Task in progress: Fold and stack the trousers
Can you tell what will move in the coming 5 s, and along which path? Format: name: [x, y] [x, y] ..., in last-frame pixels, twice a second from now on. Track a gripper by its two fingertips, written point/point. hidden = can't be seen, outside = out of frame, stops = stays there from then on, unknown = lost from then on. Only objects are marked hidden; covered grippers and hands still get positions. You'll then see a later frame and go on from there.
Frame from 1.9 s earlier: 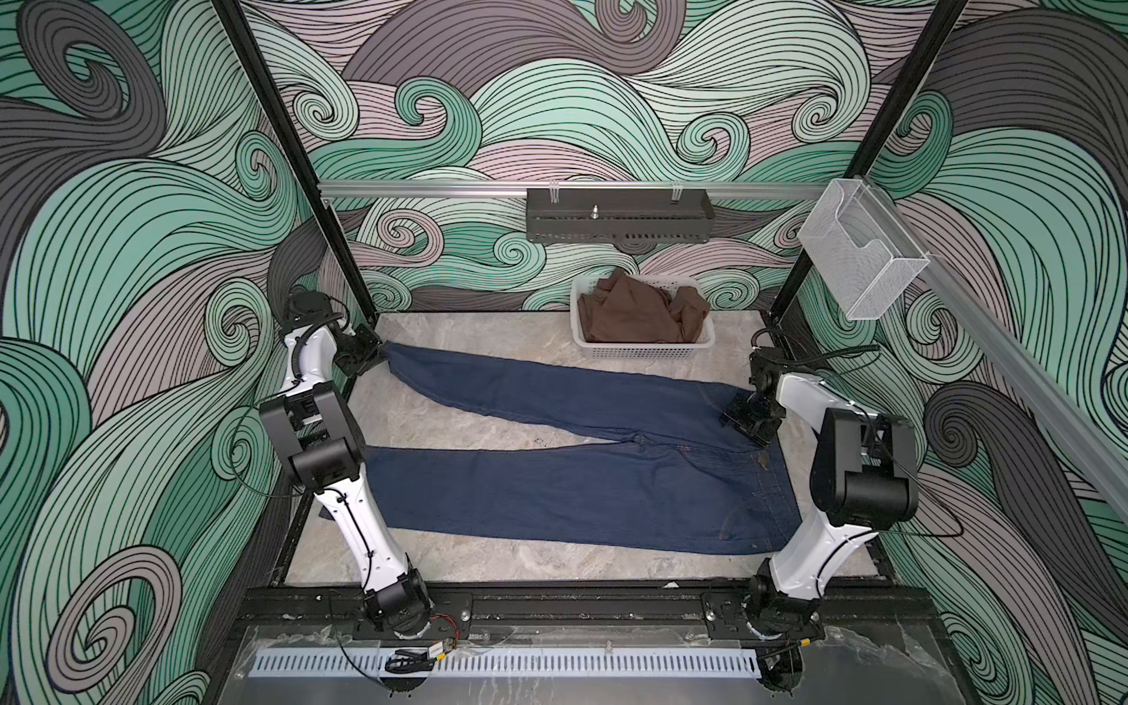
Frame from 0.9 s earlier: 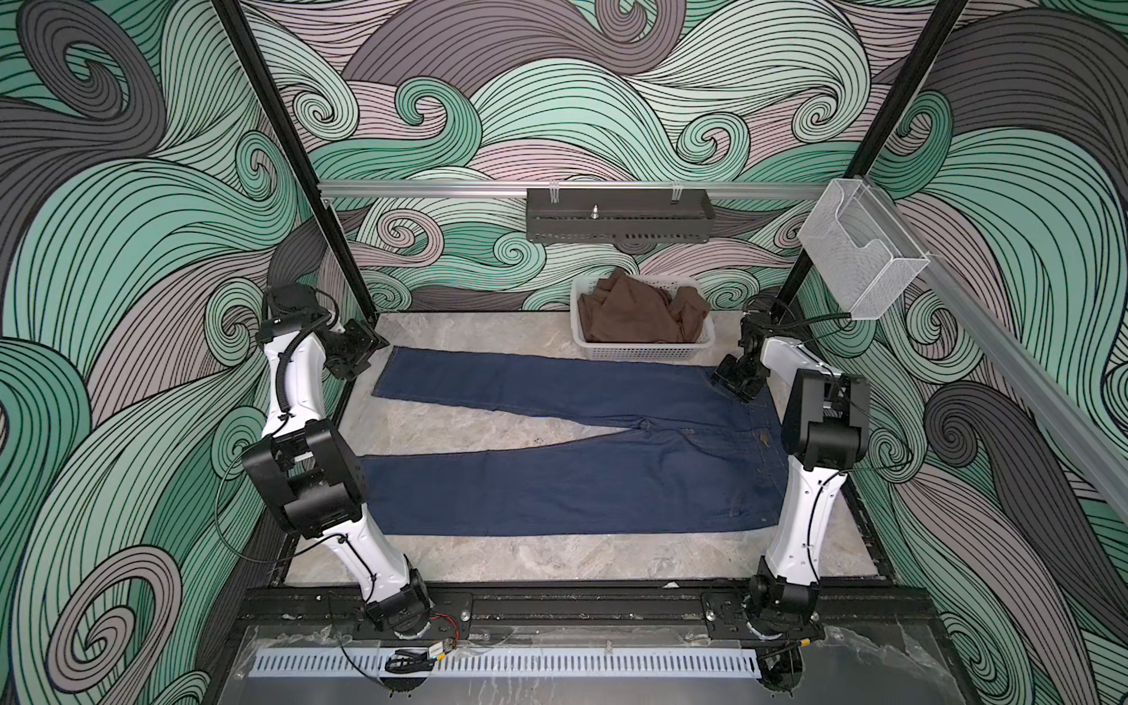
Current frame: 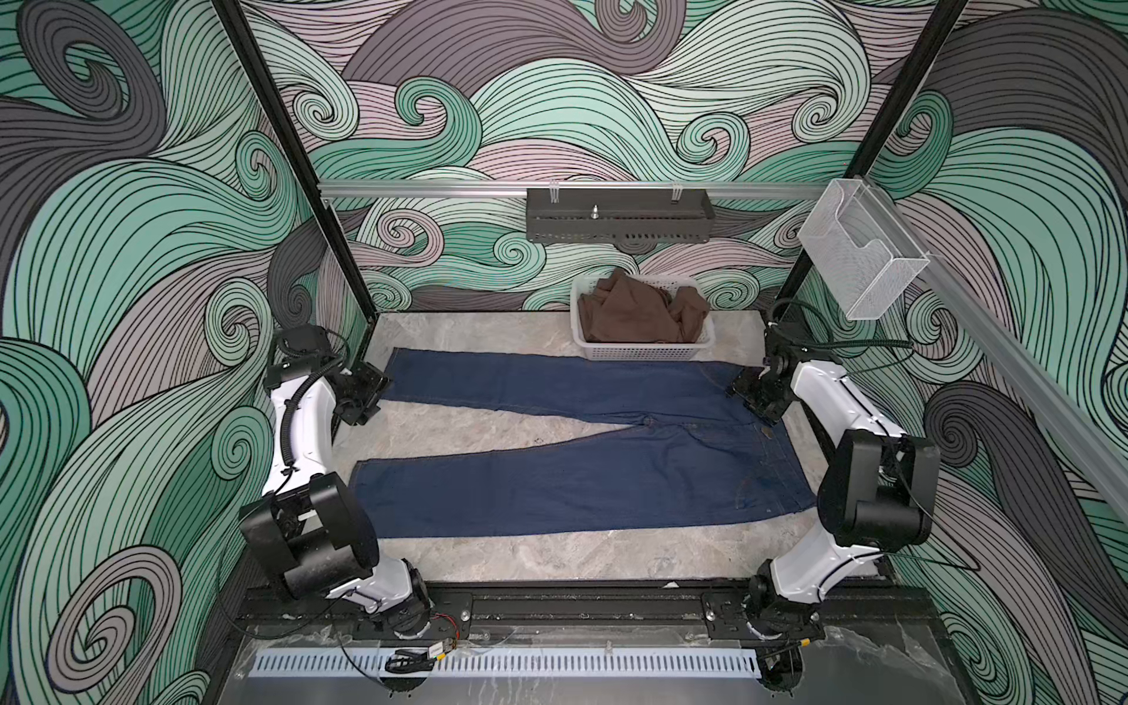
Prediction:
dark blue jeans: [590, 448] [590, 448] [590, 448] [590, 448] [595, 461] [598, 469] stops
left gripper: [389, 379]/[375, 412] [409, 418]/[395, 451] [408, 429]/[395, 461] [407, 440]/[395, 470] [394, 456]/[381, 483] [390, 432]/[375, 462] [405, 380]/[385, 413] [417, 352]/[392, 384] [421, 347]/[395, 377] stops
right gripper: [733, 390]/[765, 423] [721, 414]/[756, 444] [718, 423]/[752, 453] [714, 432]/[748, 462] [719, 452]/[753, 484] [731, 429]/[768, 463] [746, 387]/[781, 419] [754, 376]/[787, 404] stops

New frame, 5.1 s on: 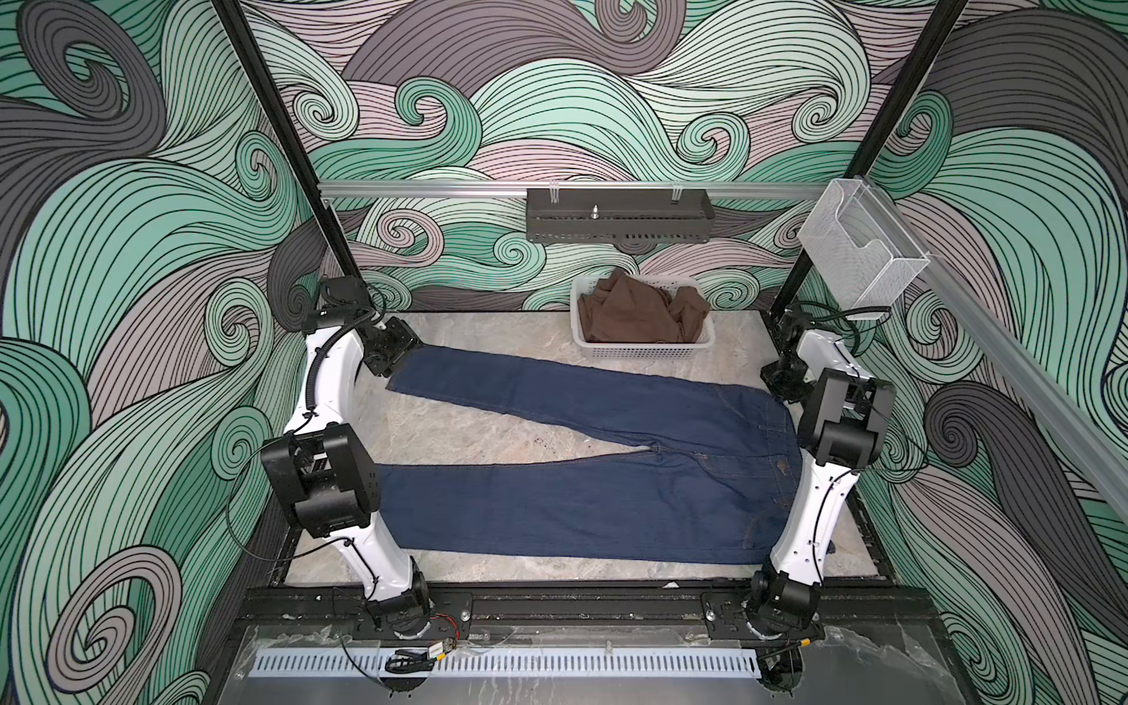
left gripper: [420, 342]/[393, 372] [425, 342]/[402, 367] [444, 354]/[428, 374] [432, 371]/[424, 385] [415, 397]/[408, 407] [396, 341]/[378, 363] [402, 358]/[386, 372] [404, 372]/[388, 382] [395, 379]/[386, 386] [389, 376]/[383, 380] [374, 353]/[369, 356]
right gripper: [761, 375]/[786, 402] [761, 382]/[790, 411] [756, 397]/[786, 428] [767, 407]/[795, 441] [772, 407]/[800, 442] [769, 407]/[799, 441] [765, 405]/[795, 439] [761, 405]/[791, 441] [760, 409]/[786, 442] [761, 404]/[786, 433] [776, 385]/[788, 401]

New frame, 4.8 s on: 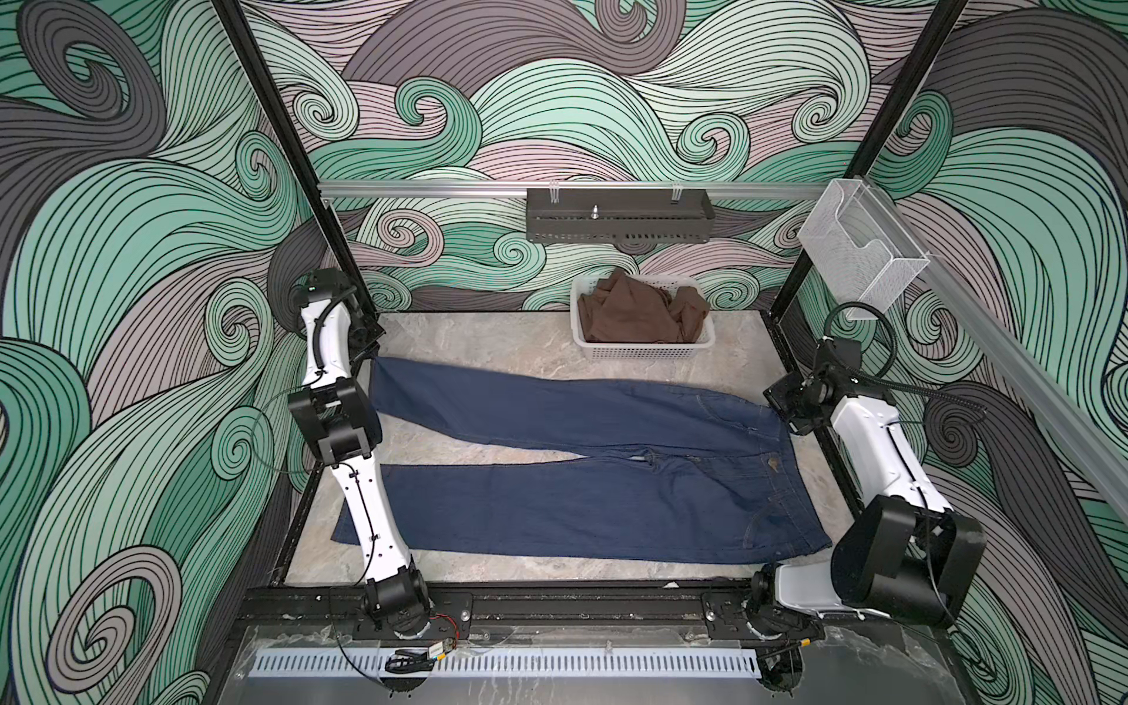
dark blue jeans: [594, 472] [595, 461] [598, 439] [599, 429] [597, 438] [591, 458] [585, 476] stops
left gripper: [377, 354]/[372, 358] [370, 351]/[366, 355] [370, 326]/[366, 331] [373, 312]/[369, 317] [366, 345]/[364, 350] [357, 394]/[355, 399] [351, 435]/[349, 440] [349, 465]/[347, 472] stops
right gripper: [769, 400]/[784, 419] [785, 368]/[793, 379] [790, 348]/[795, 357] [791, 341]/[796, 350] [798, 350]/[803, 359] [809, 383]/[814, 392] [815, 420]/[819, 429] [815, 439]/[819, 448] [814, 425]/[818, 434] [810, 404]/[814, 413] [808, 411]/[811, 420]

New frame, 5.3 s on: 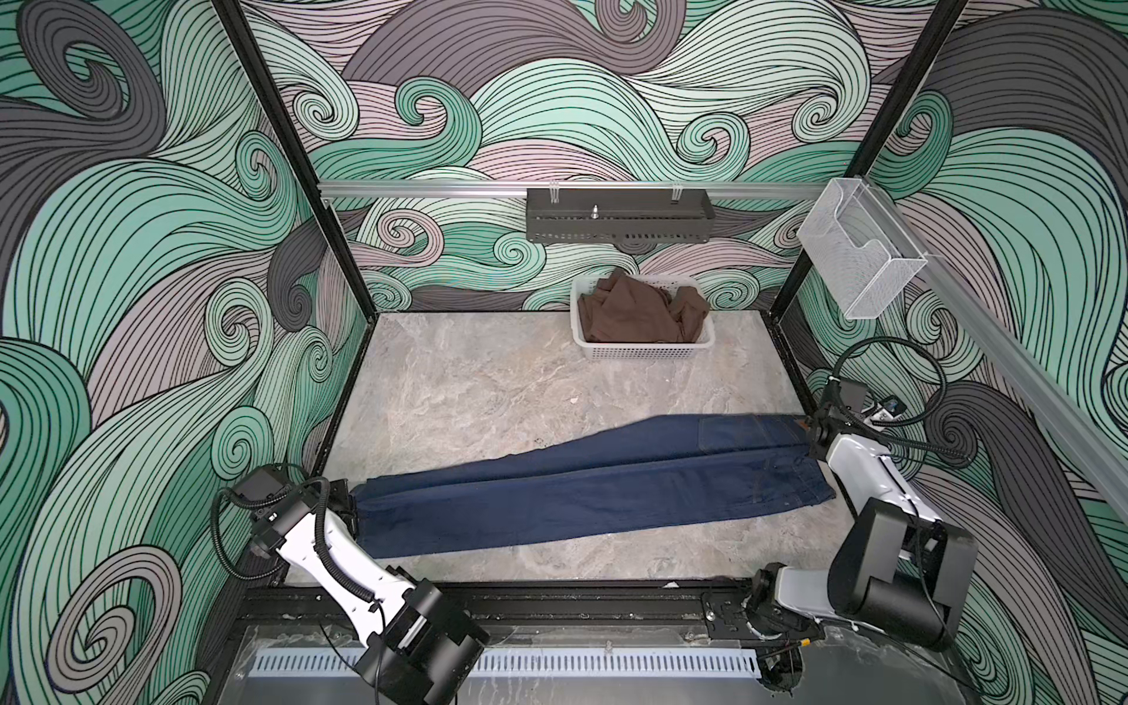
dark blue jeans: [592, 483] [594, 485] [596, 486] [596, 486] [596, 486] [595, 485] [593, 461] [593, 432] stops
left gripper: [356, 493]/[356, 502] [354, 503]/[355, 516] [349, 495]/[350, 518] [355, 482]/[354, 517] [376, 478]/[369, 522] [389, 477]/[378, 522] [395, 445]/[381, 479] [401, 391]/[385, 423] [413, 378]/[395, 406] [503, 398]/[476, 410] [594, 418]/[557, 414]
right gripper: [809, 434]/[812, 442] [806, 443]/[811, 454] [802, 441]/[810, 460] [784, 442]/[796, 473] [745, 460]/[765, 496] [716, 466]/[740, 506] [711, 449]/[729, 487] [706, 435]/[720, 472] [707, 434]/[723, 473] [726, 435]/[742, 473] [745, 435]/[761, 474]

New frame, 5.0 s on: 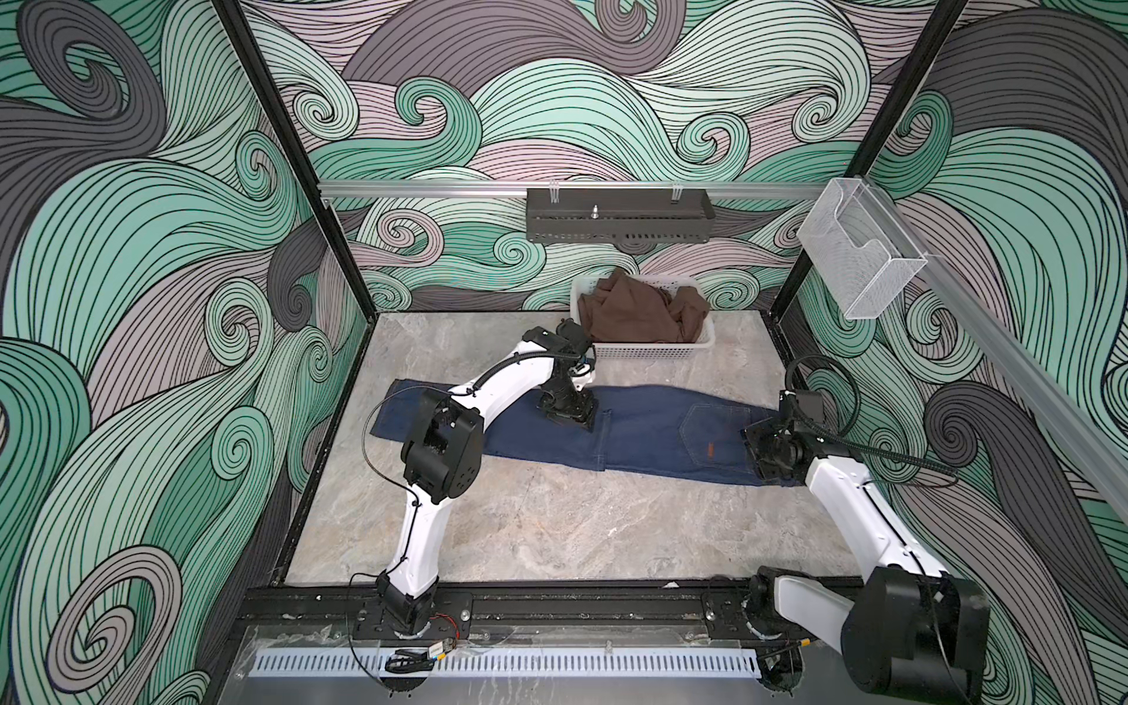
left gripper: [594, 418]/[557, 414] [604, 426]/[574, 423] [615, 434]/[591, 432] [559, 390]/[548, 388] [472, 365]/[462, 365] [453, 358]/[437, 361] [438, 363]/[419, 368] [422, 368]/[400, 375] [415, 377]/[391, 386] [414, 387]/[387, 401] [423, 399]/[398, 414]
right gripper: [745, 435]/[761, 474] [746, 435]/[763, 475] [747, 435]/[765, 476] [745, 435]/[765, 476] [742, 437]/[760, 476] [739, 435]/[758, 472] [711, 430]/[735, 464] [684, 425]/[712, 456] [683, 431]/[715, 459] [698, 443]/[735, 469] [704, 446]/[740, 472]

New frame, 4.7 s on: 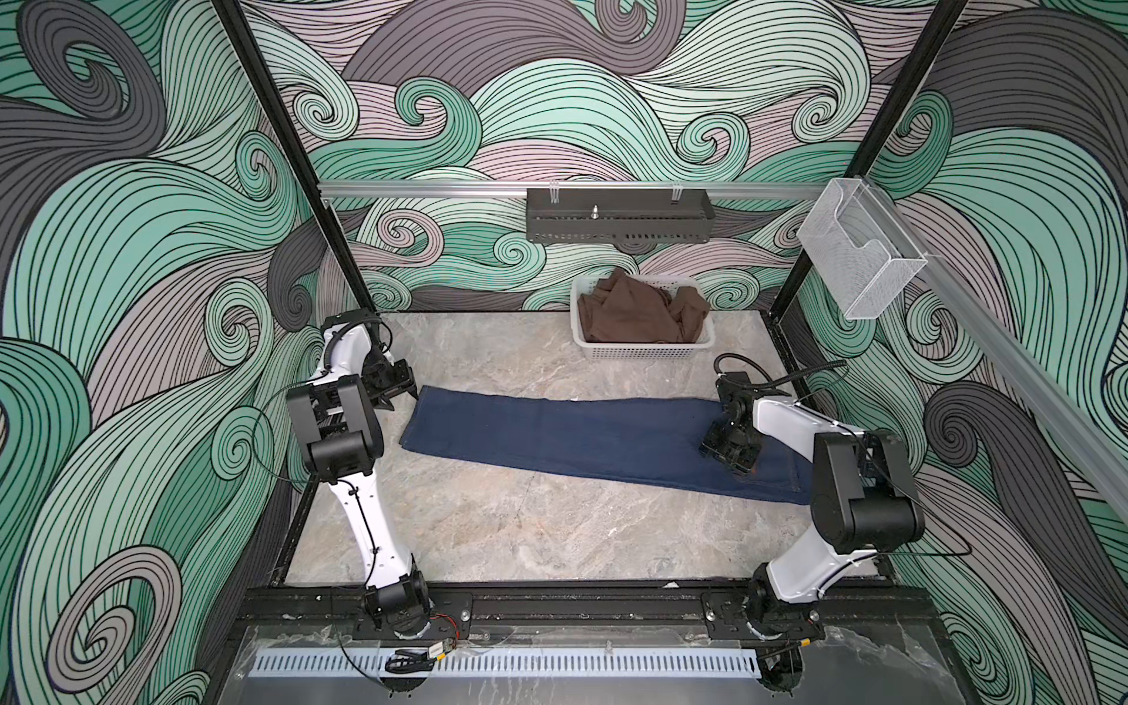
left gripper: [418, 391]/[389, 405] [426, 404]/[404, 419] [430, 409]/[407, 423] [434, 414]/[418, 425] [425, 409]/[416, 416] [397, 390]/[389, 395] [411, 381]/[404, 384] [481, 395]/[473, 399] [542, 408]/[533, 413] [571, 417]/[563, 421] [583, 422]/[571, 428]
right gripper: [702, 446]/[739, 471] [705, 446]/[740, 472] [705, 447]/[741, 474] [702, 448]/[739, 474] [696, 449]/[733, 474] [675, 449]/[714, 472] [633, 444]/[671, 462] [663, 439]/[701, 463] [690, 437]/[727, 465] [702, 441]/[739, 471] [702, 441]/[739, 471]

